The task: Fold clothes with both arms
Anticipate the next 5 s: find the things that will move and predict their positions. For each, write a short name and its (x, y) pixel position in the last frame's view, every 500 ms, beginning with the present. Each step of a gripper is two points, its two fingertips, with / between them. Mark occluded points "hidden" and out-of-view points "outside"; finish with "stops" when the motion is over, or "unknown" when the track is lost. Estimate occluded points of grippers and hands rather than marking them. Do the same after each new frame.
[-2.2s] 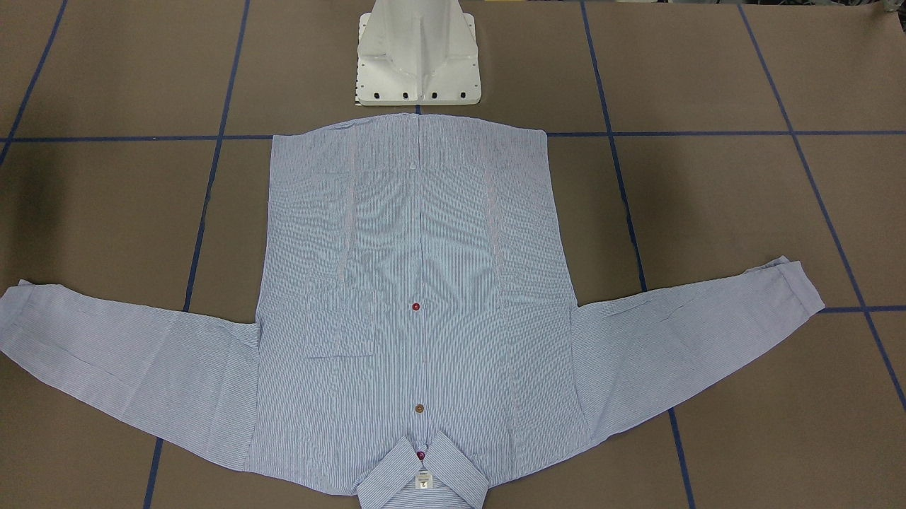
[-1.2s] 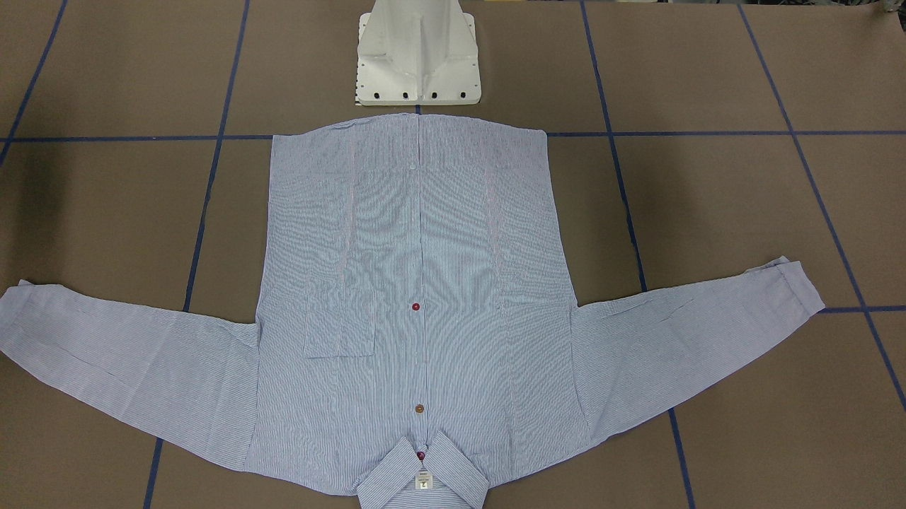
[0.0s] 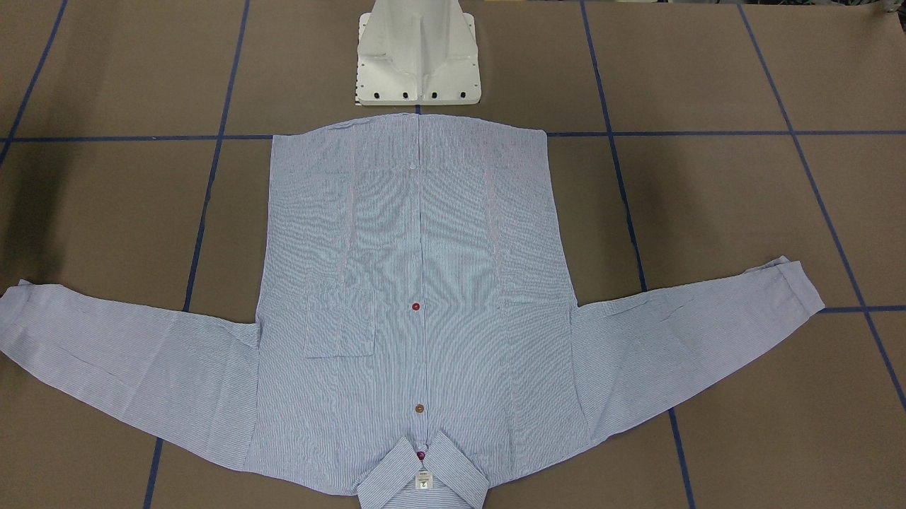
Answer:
light blue striped shirt: (413, 317) (413, 317) (413, 317) (413, 317) (413, 316) (414, 315) (434, 315) (453, 314) (460, 313) stops
robot's left gripper: outside outside outside outside outside outside outside outside outside outside outside/(904, 223)
robot's right gripper: outside (35, 304)/(4, 288) (36, 302)/(6, 286) (34, 301)/(11, 288) (27, 294)/(26, 293) (46, 291)/(46, 290) (141, 313)/(140, 312) (300, 329)/(299, 328) (415, 335)/(413, 335) (456, 329)/(455, 329) (470, 331)/(459, 329)

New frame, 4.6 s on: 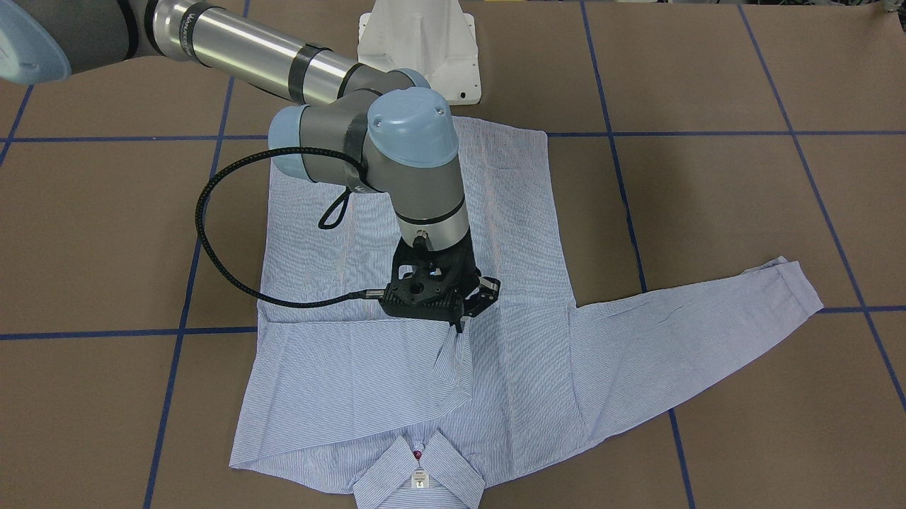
light blue striped shirt: (464, 312) (464, 312) (464, 312) (464, 312) (464, 312) (464, 312) (464, 312) (464, 312) (463, 312) (452, 312) (436, 311)
robot's left gripper: outside outside/(899, 224) outside/(856, 241) (884, 289)/(831, 274) (854, 304)/(808, 296) (844, 283)/(810, 285) (820, 274)/(792, 278) (799, 271)/(775, 274) (786, 271)/(780, 272) (746, 274)/(745, 274) (667, 325)/(666, 325)
robot's right gripper: (459, 329)/(457, 329) (477, 331)/(456, 328) (539, 309)/(478, 296) (493, 293)/(434, 276) (433, 296)/(376, 278) (428, 296)/(372, 279) (428, 296)/(372, 279) (428, 296)/(371, 280) (429, 295)/(372, 279) (418, 301)/(362, 284) (333, 323)/(277, 306)

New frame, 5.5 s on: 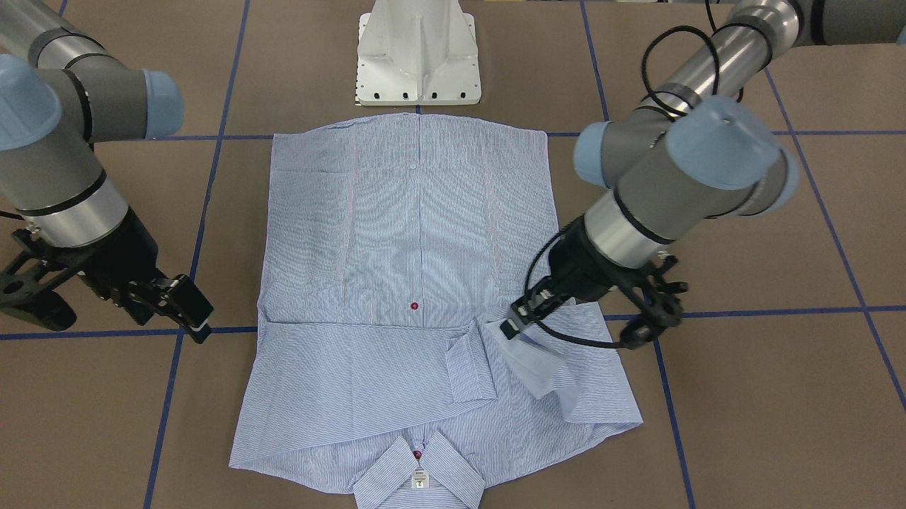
robot's left gripper: (515, 331)/(514, 332) (398, 314)/(397, 315) (368, 304)/(367, 305) (376, 287)/(344, 300) (384, 242)/(334, 251) (427, 216)/(383, 218) (445, 222)/(404, 225) (506, 245)/(466, 247) (615, 256)/(578, 255) (639, 256)/(603, 257) (643, 259)/(607, 261)
robot's right gripper: (208, 337)/(154, 321) (128, 341)/(74, 324) (105, 340)/(51, 323) (103, 338)/(50, 320) (163, 310)/(115, 292) (258, 249)/(217, 234) (290, 235)/(249, 221) (336, 292)/(292, 278) (375, 351)/(331, 337) (377, 375)/(334, 362) (375, 377)/(333, 369)

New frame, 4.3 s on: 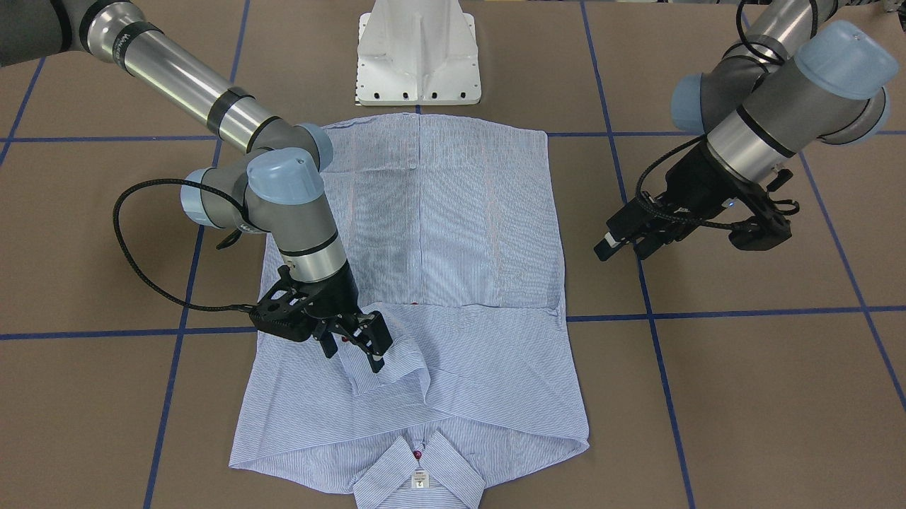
robot's left gripper: (635, 256)/(599, 256) (642, 258)/(606, 259) (644, 260)/(607, 261) (643, 258)/(607, 260) (646, 260)/(610, 261) (648, 260)/(613, 262) (649, 260)/(613, 262) (648, 259)/(612, 260) (646, 257)/(610, 258) (646, 253)/(610, 253) (652, 248)/(616, 246)
robot's right gripper: (378, 369)/(334, 356) (375, 377)/(332, 366) (375, 380)/(335, 374) (370, 384)/(334, 379) (356, 384)/(347, 383) (347, 386)/(347, 386) (308, 398)/(308, 398) (282, 384)/(282, 384) (283, 369)/(268, 367) (265, 317)/(222, 313) (237, 258)/(205, 246)

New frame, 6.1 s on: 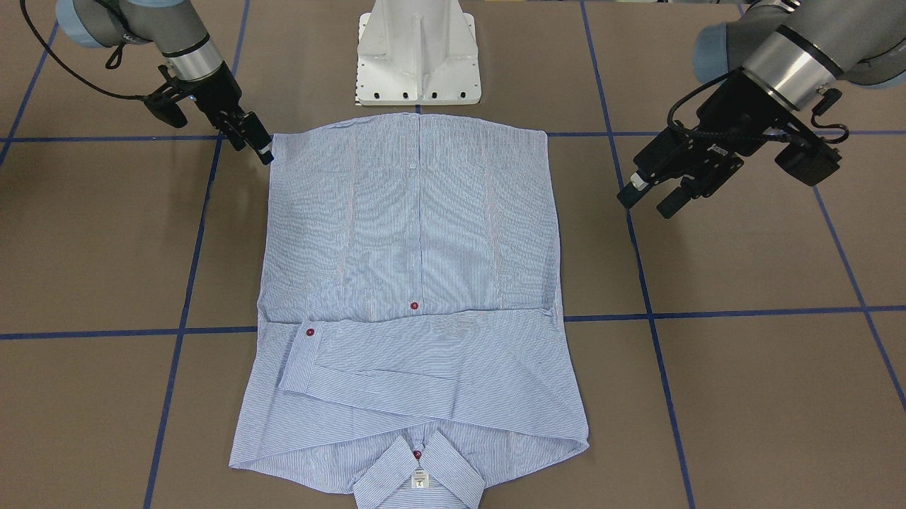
robot's left gripper: (659, 216)/(623, 205) (660, 210)/(623, 198) (661, 210)/(625, 199) (661, 210)/(625, 200) (662, 212)/(626, 201) (663, 214)/(628, 204) (662, 214)/(627, 204) (633, 208)/(596, 198) (596, 156)/(563, 152) (565, 136)/(535, 137) (561, 138)/(534, 142)
robot's right gripper: (269, 164)/(243, 151) (293, 138)/(268, 125) (298, 142)/(276, 130) (293, 144)/(275, 134) (287, 144)/(277, 138) (285, 143)/(277, 139) (282, 141)/(281, 141) (286, 135)/(286, 135) (290, 129)/(290, 129) stops

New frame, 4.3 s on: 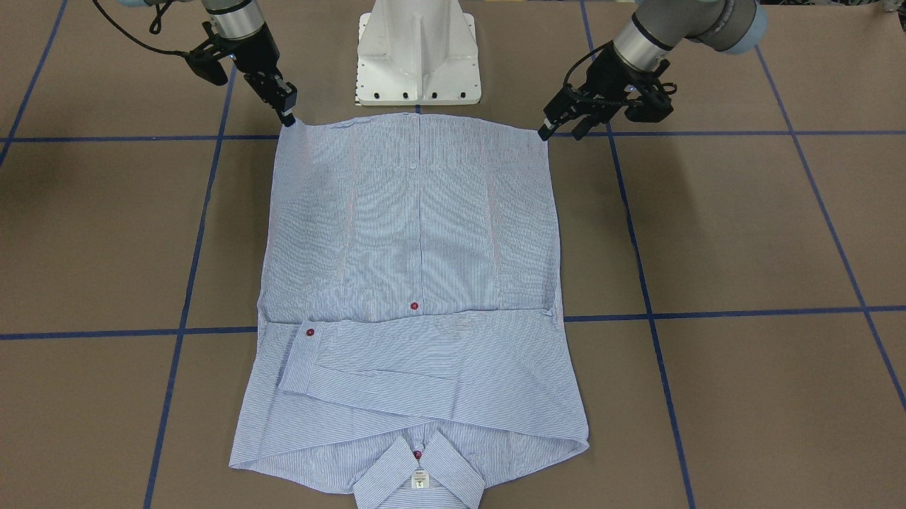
light blue striped shirt: (412, 308) (412, 308) (412, 308) (412, 308) (412, 308) (412, 308) (412, 307) (414, 300) (416, 293) (418, 290) (418, 306)
robot's left gripper: (573, 139)/(541, 139) (564, 137)/(535, 140) (554, 133)/(529, 139) (549, 131)/(527, 137) (550, 133)/(528, 140) (547, 135)/(529, 140) (536, 135)/(535, 135) (536, 109)/(536, 109) (531, 85)/(530, 85) (540, 99)/(539, 99) (573, 134)/(573, 134)
robot's right gripper: (291, 126)/(291, 126) (291, 128)/(291, 127) (291, 129)/(291, 128) (291, 129)/(290, 129) (291, 129)/(290, 129) (291, 129)/(290, 129) (291, 130)/(290, 129) (288, 128)/(288, 128) (283, 115)/(283, 115) (270, 131)/(270, 131) (235, 152)/(234, 151)

